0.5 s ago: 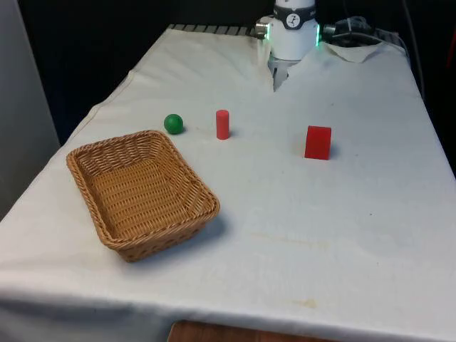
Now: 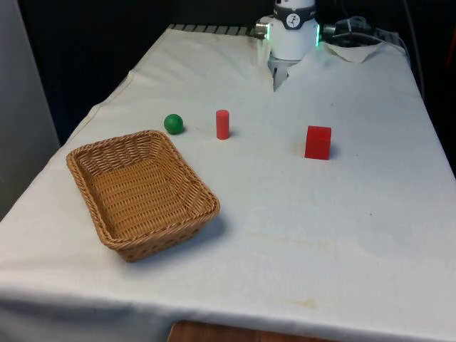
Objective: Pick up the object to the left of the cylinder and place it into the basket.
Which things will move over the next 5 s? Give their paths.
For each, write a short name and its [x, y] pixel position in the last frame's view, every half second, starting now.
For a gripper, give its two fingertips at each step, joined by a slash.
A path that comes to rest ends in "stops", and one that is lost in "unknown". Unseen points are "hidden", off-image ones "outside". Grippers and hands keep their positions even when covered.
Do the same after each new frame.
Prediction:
red cube: [318, 143] [318, 143] [318, 143] [318, 143] [318, 143] [318, 143] [316, 143] [310, 140] [304, 133] [297, 123] [283, 111]
black two-finger gripper: outside outside [314, 41]/[370, 43] [328, 61]/[383, 63] [313, 85]/[365, 90] [302, 109]/[351, 115] [293, 130]/[337, 137] [287, 139]/[323, 147] [285, 135]/[316, 141] [280, 127]/[309, 133] [266, 116]/[297, 122]

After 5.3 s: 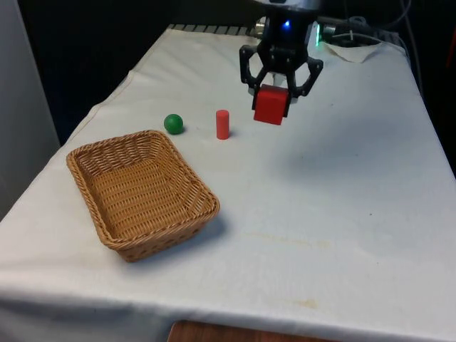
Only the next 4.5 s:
red cube: [271, 105] [240, 109] [210, 121] [176, 136] [151, 157] [133, 179] [135, 195] stops
black two-finger gripper: [254, 110]/[285, 117] [223, 114]/[255, 123] [193, 125]/[226, 134] [159, 139]/[192, 149] [135, 159]/[166, 170] [116, 175]/[150, 187] [110, 167]/[160, 184] [106, 150]/[158, 167] [106, 120]/[160, 137] [118, 100]/[174, 115]

